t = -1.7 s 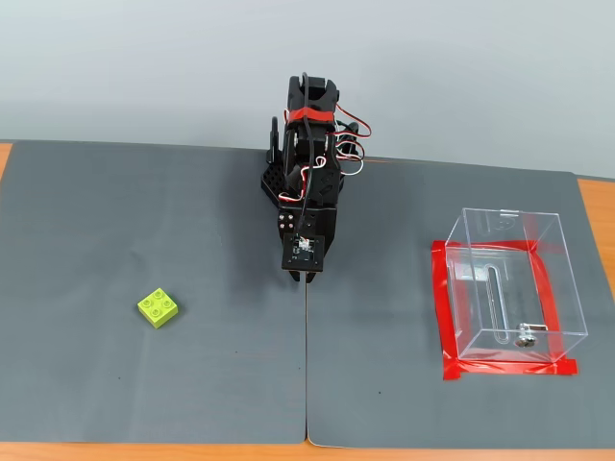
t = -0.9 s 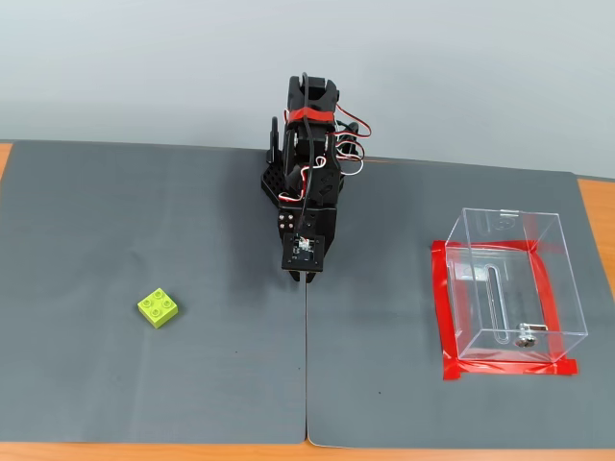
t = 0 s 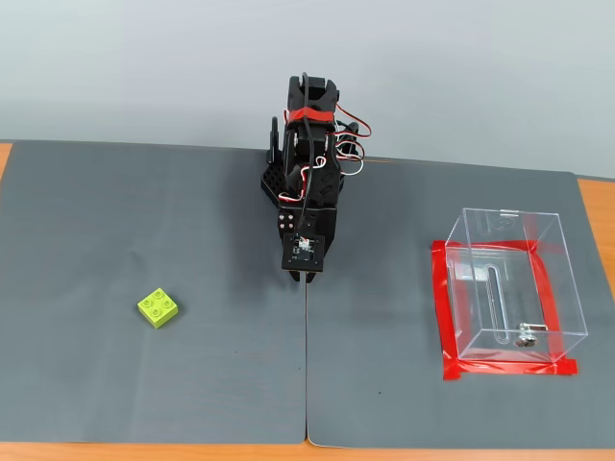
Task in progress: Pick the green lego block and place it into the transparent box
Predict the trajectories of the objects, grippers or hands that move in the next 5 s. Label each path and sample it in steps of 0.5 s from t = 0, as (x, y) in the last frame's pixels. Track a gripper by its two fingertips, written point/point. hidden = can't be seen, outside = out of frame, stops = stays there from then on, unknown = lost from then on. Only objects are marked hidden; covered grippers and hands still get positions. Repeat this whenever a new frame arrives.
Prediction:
gripper: (303, 283)/(299, 282) (303, 283)/(299, 282) (305, 280)/(301, 280) (298, 270)/(294, 269) (221, 255)/(217, 253) (166, 252)/(163, 249) (166, 276)/(162, 273) (167, 298)/(146, 282) (175, 317)/(151, 301) (172, 322)/(149, 305) (171, 323)/(156, 313)

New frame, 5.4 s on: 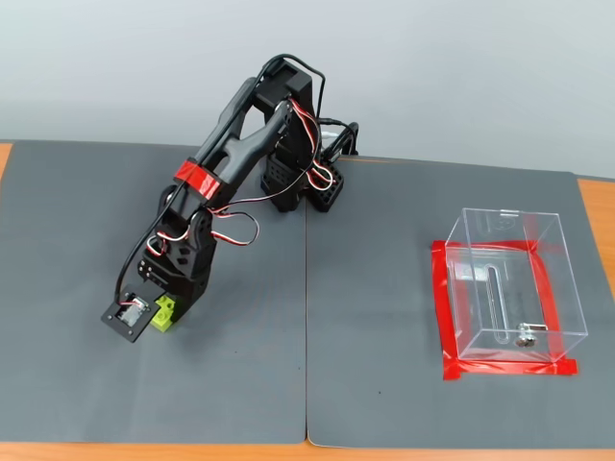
green lego block: (160, 312) (138, 303) (163, 273) (320, 292) (454, 269) (485, 275) (491, 291) (501, 308) (496, 311) stops
gripper: (170, 321)/(156, 312) (149, 313)/(134, 303) (177, 286)/(159, 276) (321, 302)/(297, 300) (468, 271)/(453, 280) (518, 235)/(510, 247) (534, 248)/(528, 260) (533, 249)/(523, 271) (512, 249)/(511, 249) (452, 277)/(451, 277) (320, 262)/(320, 262)

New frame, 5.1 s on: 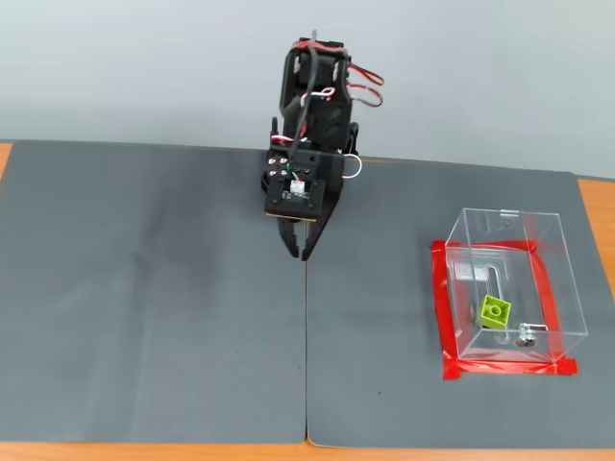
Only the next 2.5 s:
gripper: (302, 259)/(302, 259) (303, 262)/(303, 262) (312, 263)/(312, 263) (307, 288)/(307, 288) (306, 278)/(305, 278) (305, 271)/(305, 271)

